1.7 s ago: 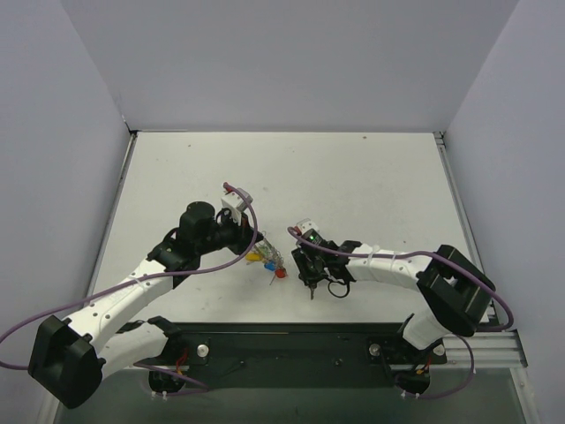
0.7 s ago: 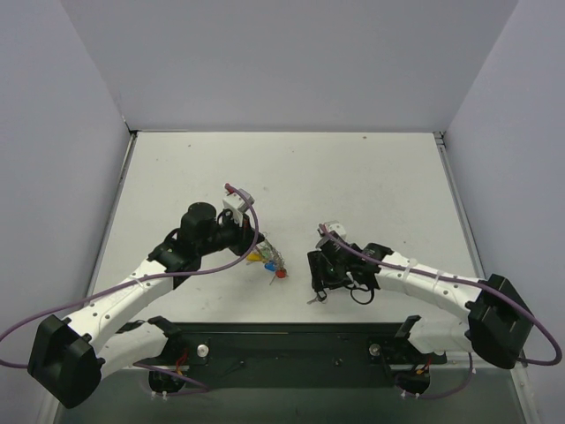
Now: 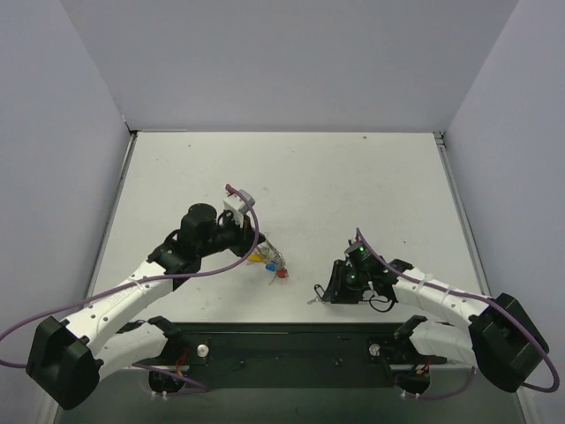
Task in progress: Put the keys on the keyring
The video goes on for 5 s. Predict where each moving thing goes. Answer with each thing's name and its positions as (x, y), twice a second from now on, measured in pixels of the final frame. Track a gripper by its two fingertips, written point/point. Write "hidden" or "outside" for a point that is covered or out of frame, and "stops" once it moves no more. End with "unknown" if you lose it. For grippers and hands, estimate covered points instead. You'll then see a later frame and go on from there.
metal keyring disc with coloured key tags: (269, 254) (269, 254) (269, 254) (270, 258) (280, 268) (291, 276) (292, 277) (294, 278) (294, 276) stops
key with black tag: (317, 295) (316, 294) (316, 293) (322, 284) (319, 256) (308, 259) (303, 262) (299, 266) (296, 268) (291, 267) (290, 266)
robot's left gripper: (264, 237)/(264, 237) (264, 237)/(264, 237) (264, 237)/(264, 237) (265, 243)/(265, 243) (280, 256)/(280, 256) (290, 266)/(290, 266) (292, 278)/(292, 278) (290, 276)/(290, 276) (288, 271)/(288, 271) stops
robot's right gripper: (325, 298)/(330, 299) (323, 296)/(326, 297) (323, 298)/(323, 298) (326, 278)/(326, 278) (320, 249)/(320, 249) (306, 254)/(306, 254) (299, 261)/(299, 261) (298, 265)/(298, 265) (296, 267)/(296, 267) (290, 264)/(290, 264) (290, 264)/(290, 264)

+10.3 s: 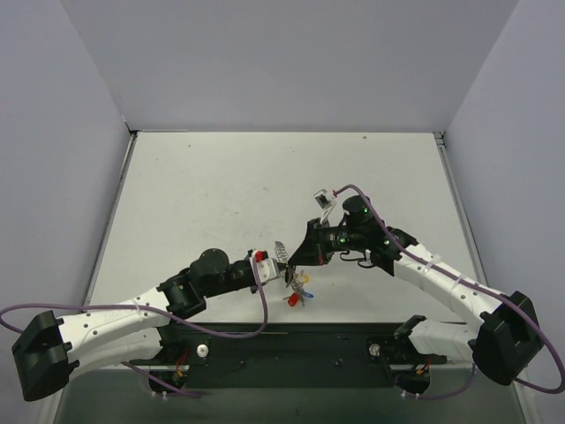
metal keyring disc with coloured key tags: (290, 269) (287, 268) (285, 264) (284, 256) (287, 260) (292, 264) (293, 266) (294, 267) (294, 267) (294, 267) (295, 272)
key with black tag: (289, 273) (288, 271) (286, 268) hidden (289, 258) (293, 266) (294, 269) (295, 271) (292, 276) (290, 275) (287, 280)
robot's left gripper: (286, 265)/(286, 265) (284, 263)/(284, 263) (283, 258)/(283, 258) (282, 251)/(282, 251) (281, 256)/(281, 256) (285, 263)/(285, 263) (286, 264)/(286, 264) (286, 265)/(286, 265) (286, 265)/(286, 265) (286, 265)/(286, 265) (286, 271)/(286, 271)
robot's right gripper: (289, 263)/(289, 263) (285, 261)/(285, 261) (277, 267)/(283, 260) (280, 280)/(288, 270) (302, 248)/(311, 238) (299, 239)/(300, 238) (295, 249)/(296, 248) (294, 260)/(295, 258) (293, 274)/(294, 272) (297, 276)/(301, 268) (302, 266)/(308, 254)

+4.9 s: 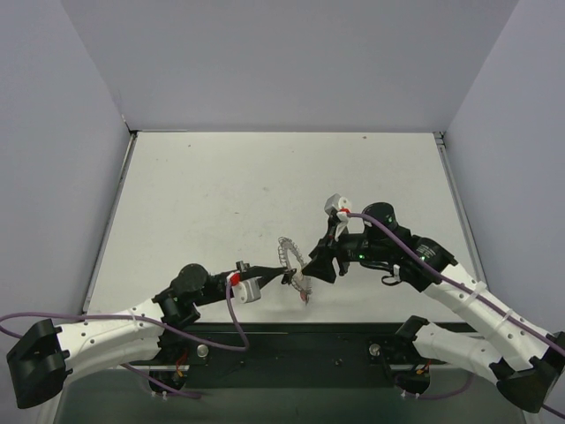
metal keyring disc with coloured key tags: (295, 269) (296, 281) (300, 281) (304, 280) (304, 280) (303, 281) (302, 282) (303, 270) (298, 269) (297, 288) (296, 295)
key with black tag: (288, 276) (284, 291) (287, 290) (291, 289) (292, 289) (292, 289) (292, 289) (288, 278) (281, 275) (281, 288) (277, 297)
robot's left gripper: (286, 269)/(286, 269) (284, 282)/(284, 282) (284, 285)/(284, 285) (290, 282)/(290, 282) (292, 276)/(292, 276) (292, 273)/(292, 273) (293, 282)/(293, 282) (288, 268)/(288, 268) (281, 265)/(281, 265) (283, 279)/(283, 279) (279, 286)/(279, 286)
robot's right gripper: (302, 268)/(307, 255) (302, 265)/(307, 252) (300, 267)/(305, 254) (297, 267)/(303, 254) (299, 272)/(304, 260) (298, 281)/(301, 270) (302, 280)/(305, 269) (306, 273)/(309, 263) (306, 275)/(308, 265) (298, 278)/(298, 268) (299, 291)/(296, 272)

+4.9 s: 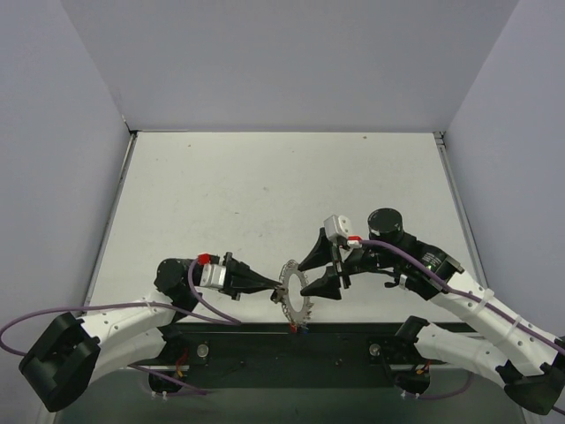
metal keyring disc with coloured key tags: (296, 292) (298, 305) (298, 304) (299, 301) (298, 291) (295, 274) (286, 258) (281, 254) (279, 254) (278, 256) (276, 259)
key with black tag: (277, 295) (276, 302) (277, 302) (278, 300) (279, 294) (278, 281) (278, 266) (276, 261) (273, 261) stops
robot's left gripper: (280, 286)/(280, 286) (279, 293)/(279, 293) (279, 294)/(279, 294) (281, 291)/(281, 291) (282, 286)/(282, 286) (278, 271)/(278, 271) (278, 256)/(278, 256) (274, 249)/(274, 249) stops
robot's right gripper: (299, 288)/(297, 269) (288, 291)/(285, 276) (283, 284)/(282, 273) (282, 287)/(280, 275) (282, 282)/(281, 271) (290, 250)/(298, 234) (288, 259)/(297, 236) (279, 267)/(283, 250) (276, 259)/(279, 249) (276, 256)/(276, 256) (275, 254)/(275, 253)

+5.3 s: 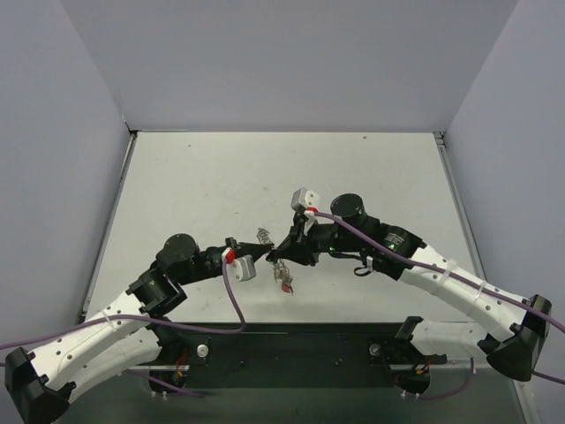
metal keyring disc with coloured key tags: (275, 258) (274, 255) (274, 249) (276, 243) (281, 238) (280, 242) (280, 245) (282, 248) stops
key with black tag: (271, 256) (272, 253) (273, 250) (275, 248) (278, 248) (276, 249) (274, 255) (275, 260) stops
robot's left gripper: (274, 246)/(274, 246) (275, 241)/(275, 241) (272, 234)/(272, 234) (274, 231)/(274, 231) (273, 234)/(273, 234) (274, 240)/(274, 240) (274, 242)/(274, 242) (276, 246)/(276, 246) stops
robot's right gripper: (274, 252)/(275, 251) (274, 248)/(274, 247) (271, 244)/(273, 240) (270, 248)/(275, 237) (279, 268)/(283, 245) (285, 260)/(290, 236) (282, 259)/(284, 244) (286, 257)/(287, 244) (285, 254)/(285, 244) stops

